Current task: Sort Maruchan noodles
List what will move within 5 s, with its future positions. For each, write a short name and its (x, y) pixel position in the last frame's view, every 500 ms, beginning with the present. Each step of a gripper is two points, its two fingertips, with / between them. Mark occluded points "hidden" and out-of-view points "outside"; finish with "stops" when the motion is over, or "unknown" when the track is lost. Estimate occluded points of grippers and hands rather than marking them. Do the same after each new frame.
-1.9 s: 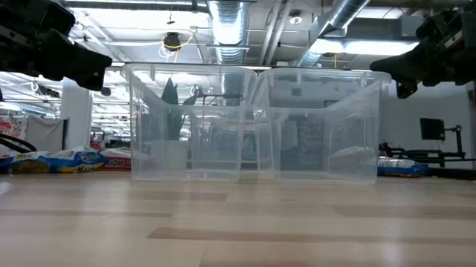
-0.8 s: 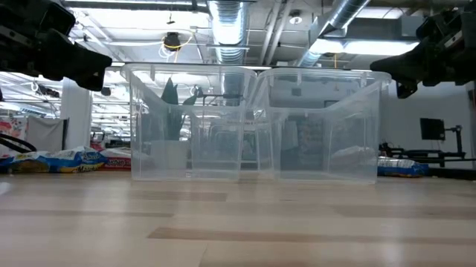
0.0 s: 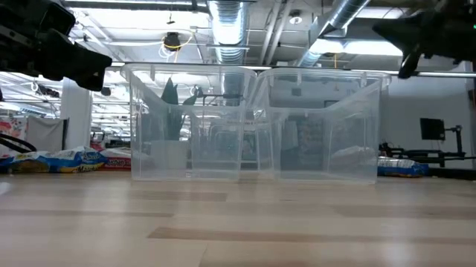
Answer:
red ramen packet: (358, 158) (358, 158) (358, 158) (358, 158) (358, 158) (357, 156) (341, 117) (305, 89) (287, 104) (273, 130) (260, 156)
robot's right gripper: (373, 27)/(373, 28) (360, 77)/(372, 82) (356, 126)/(374, 132) (353, 144)/(371, 148) (351, 151)/(367, 155) (358, 151)/(359, 151) (352, 104)/(352, 104) (307, 69)/(308, 69) (266, 71)/(266, 71) (262, 61)/(269, 67) (296, 50)/(305, 58)

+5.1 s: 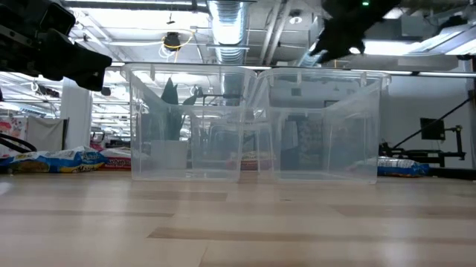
blue ramen packet: (390, 167) (390, 167) (390, 167) (390, 165) (390, 163) (382, 148) (346, 92) (320, 83) (318, 147) (318, 166) (318, 166)
robot's left gripper: (109, 62)/(109, 62) (110, 62)/(110, 62) (110, 62)/(110, 62) (110, 62)/(110, 62) (110, 62)/(110, 62) (110, 62)/(110, 62) (110, 62)/(110, 62) (110, 62)/(110, 62) (110, 62)/(110, 62) (116, 55)/(116, 55) (111, 98)/(117, 93)
robot's right gripper: (312, 57)/(321, 64) (377, 107)/(391, 107) (378, 135)/(396, 136) (382, 162)/(404, 163) (401, 167)/(404, 167) (394, 137)/(394, 137) (351, 75)/(351, 75) (317, 65)/(318, 65) (308, 69)/(314, 73) (352, 54)/(360, 60) (354, 53)/(363, 58)

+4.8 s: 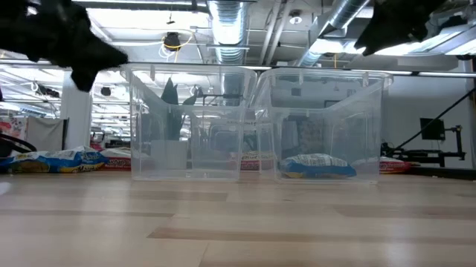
blue ramen packet: (54, 161) (54, 161) (55, 161) (63, 156) (88, 138) (147, 104) (205, 70) (259, 44) (296, 54) (307, 83) (311, 122)
robot's left gripper: (128, 65)/(127, 61) (83, 125)/(96, 122) (79, 149)/(95, 148) (81, 157)/(85, 157) (97, 113)/(97, 113) (125, 59)/(125, 59) (194, 2)/(194, 2) (263, 31)/(263, 31) (299, 37)/(299, 37) (302, 47)/(302, 46) (297, 50)/(302, 46)
robot's right gripper: (355, 50)/(364, 55) (351, 64)/(361, 66) (351, 68)/(361, 68) (351, 67)/(361, 69) (351, 67)/(361, 69) (350, 67)/(360, 68) (341, 59)/(352, 63) (337, 25)/(348, 34) stops

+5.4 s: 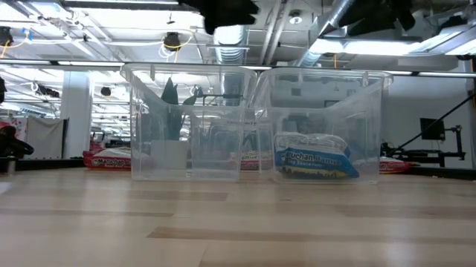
red ramen packet: (382, 165) (382, 165) (382, 165) (382, 165) (382, 165) (382, 165) (382, 165) (382, 165) (381, 165) (380, 163) (375, 145)
robot's left gripper: (252, 20)/(255, 12) (186, 34)/(184, 23) (148, 16)/(142, 4) stops
robot's right gripper: (339, 26)/(349, 35) (355, 51)/(365, 57) (371, 82)/(380, 86) (370, 75)/(381, 80) (362, 84)/(376, 86) (370, 108)/(385, 110) (375, 142)/(391, 142) (369, 155)/(385, 155) (367, 161)/(380, 161) (375, 164)/(375, 164) (369, 131)/(369, 131)

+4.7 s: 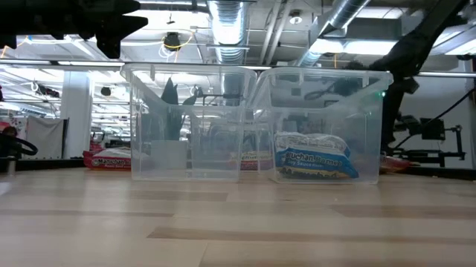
red ramen packet: (380, 162) (369, 134) (330, 96) (285, 85) (250, 113) (247, 145) stops
robot's left gripper: (147, 19)/(141, 6) (147, 18)/(141, 6) (147, 16)/(141, 3) (147, 15)/(141, 2) (147, 15)/(141, 2) (147, 15)/(141, 2) (147, 17)/(141, 4) (150, 47)/(149, 37) (108, 129)/(118, 129) (109, 147)/(120, 150) (108, 160)/(111, 161)
robot's right gripper: (370, 153)/(370, 153) (366, 118)/(366, 118) (339, 88)/(339, 88) (281, 64)/(281, 64) (258, 71)/(263, 74) (296, 66)/(307, 69) (338, 74)/(346, 80) (340, 28)/(335, 44) (339, 30)/(334, 46) (337, 39)/(332, 54) (333, 42)/(329, 56)

